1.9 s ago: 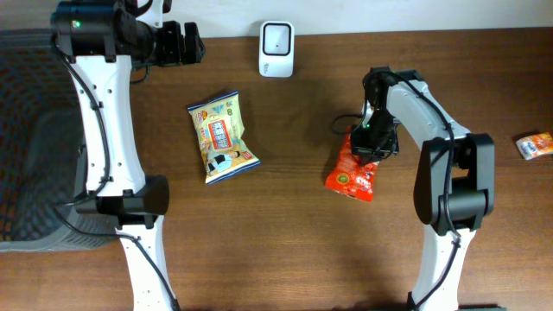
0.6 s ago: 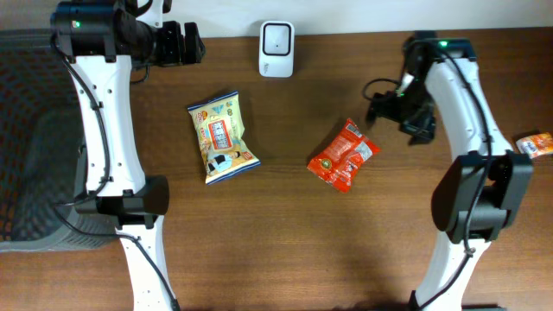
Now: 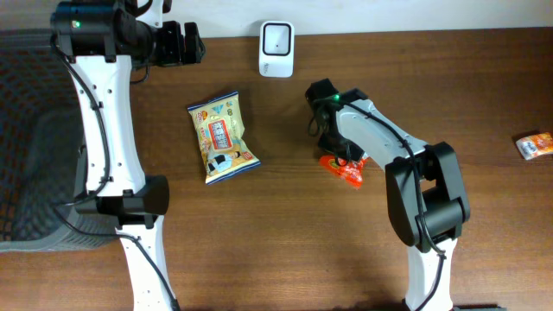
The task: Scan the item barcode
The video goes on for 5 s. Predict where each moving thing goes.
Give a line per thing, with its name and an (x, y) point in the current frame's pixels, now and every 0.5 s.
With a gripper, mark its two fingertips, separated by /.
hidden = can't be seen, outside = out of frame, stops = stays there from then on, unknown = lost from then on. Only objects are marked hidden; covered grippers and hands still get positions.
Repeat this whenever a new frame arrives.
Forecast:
red snack bag: (344, 156) (320, 146) (310, 145) (286, 88) (344, 52) (509, 107) (516, 133) stops
yellow snack bag with blue edges: (222, 137) (222, 137) (222, 137) (222, 137) (222, 137) (222, 137) (222, 137) (260, 130) (322, 124) (327, 141) (329, 144)
right gripper: (336, 156)/(350, 161) (329, 141)/(336, 151) (312, 140)/(325, 145) (283, 92)/(295, 95) (346, 55)/(352, 63) (483, 86)/(495, 95) (334, 97)/(356, 112) (262, 129)/(261, 146) (306, 138)/(316, 151) (298, 158)/(326, 164) (300, 161)/(324, 165)

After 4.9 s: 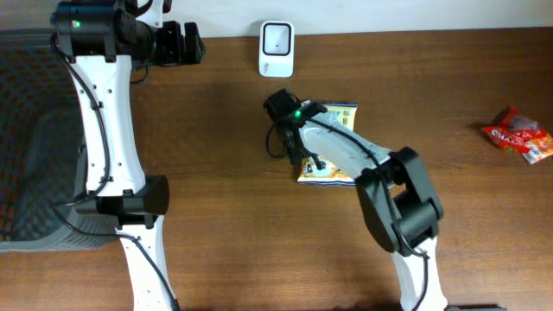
yellow snack bag with blue edges: (327, 143) (333, 147) (338, 150) (343, 154) (341, 152) (366, 131) (349, 140) (327, 117) (296, 68) (400, 72) (507, 143)
right gripper: (296, 162)/(321, 167) (316, 153)/(338, 158) (336, 145)/(356, 148) (357, 136)/(373, 139) (344, 123)/(346, 142) (360, 114)/(372, 120) (341, 108)/(348, 122) (324, 96)/(327, 114) (296, 68)/(299, 84) (397, 61)/(403, 73) (508, 103)/(520, 116)

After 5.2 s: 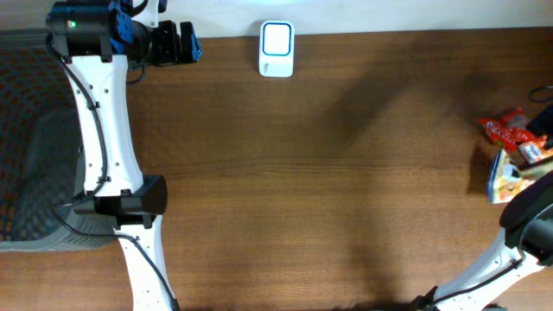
left gripper: (200, 53)/(194, 35) (200, 53)/(194, 35) (200, 53)/(194, 35) (200, 53)/(194, 35) (196, 71)/(199, 57) (185, 116)/(211, 113) (175, 162)/(224, 169) (153, 189)/(206, 194) (137, 194)/(189, 194) (132, 195)/(184, 193) (132, 195)/(184, 194)
right gripper: (531, 128)/(544, 144) (390, 177)/(388, 198) (367, 184)/(394, 226) (381, 185)/(422, 200) (390, 186)/(439, 184) stops

